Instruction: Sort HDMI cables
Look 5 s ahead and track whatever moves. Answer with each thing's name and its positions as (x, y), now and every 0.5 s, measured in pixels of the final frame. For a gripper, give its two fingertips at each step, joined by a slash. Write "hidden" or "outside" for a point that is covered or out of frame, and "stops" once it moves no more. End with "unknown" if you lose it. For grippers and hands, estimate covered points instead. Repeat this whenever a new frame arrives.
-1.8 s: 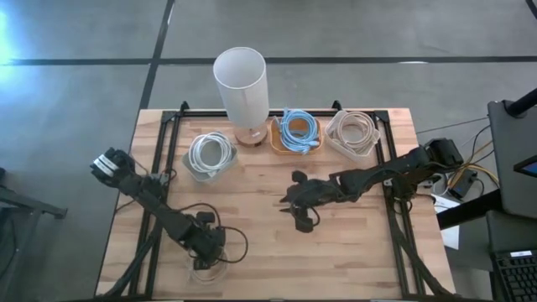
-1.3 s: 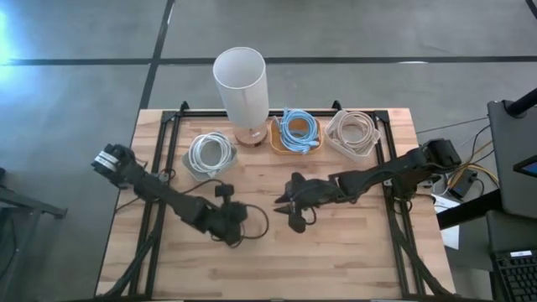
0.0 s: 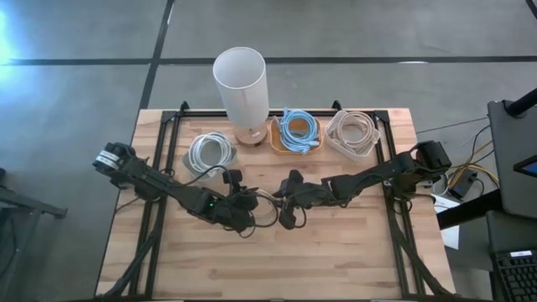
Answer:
coiled beige cable: (259, 203) (262, 201) (265, 200) (292, 176) (319, 152) (346, 128) stops
robot's left gripper: (259, 189)/(259, 190) (259, 191)/(260, 194) (259, 187)/(261, 196) (253, 164)/(259, 173) (252, 162)/(258, 171) (253, 161)/(259, 170) (253, 159)/(259, 168) (253, 158)/(259, 167) (253, 158)/(259, 167) (255, 162)/(261, 172) (255, 162)/(261, 171)
robot's right gripper: (269, 201)/(271, 196) (272, 198)/(272, 198) (276, 197)/(276, 197) (306, 175)/(306, 174) (351, 133)/(352, 133) (356, 134)/(357, 134) (357, 132)/(357, 132) (356, 135)/(359, 133) (366, 133)/(372, 130) (374, 125)/(382, 120) (373, 114)/(381, 110)

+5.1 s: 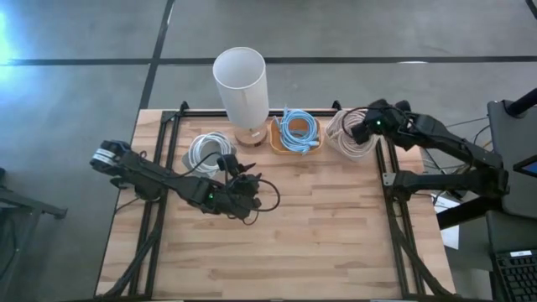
robot's left gripper: (255, 162)/(261, 171) (234, 152)/(241, 162) (225, 167)/(227, 179) (210, 159)/(212, 170) stops
robot's right gripper: (367, 117)/(375, 113) (343, 148)/(346, 143) (340, 199)/(338, 194) (349, 193)/(347, 190) (351, 187)/(350, 183) (343, 188)/(342, 184) stops

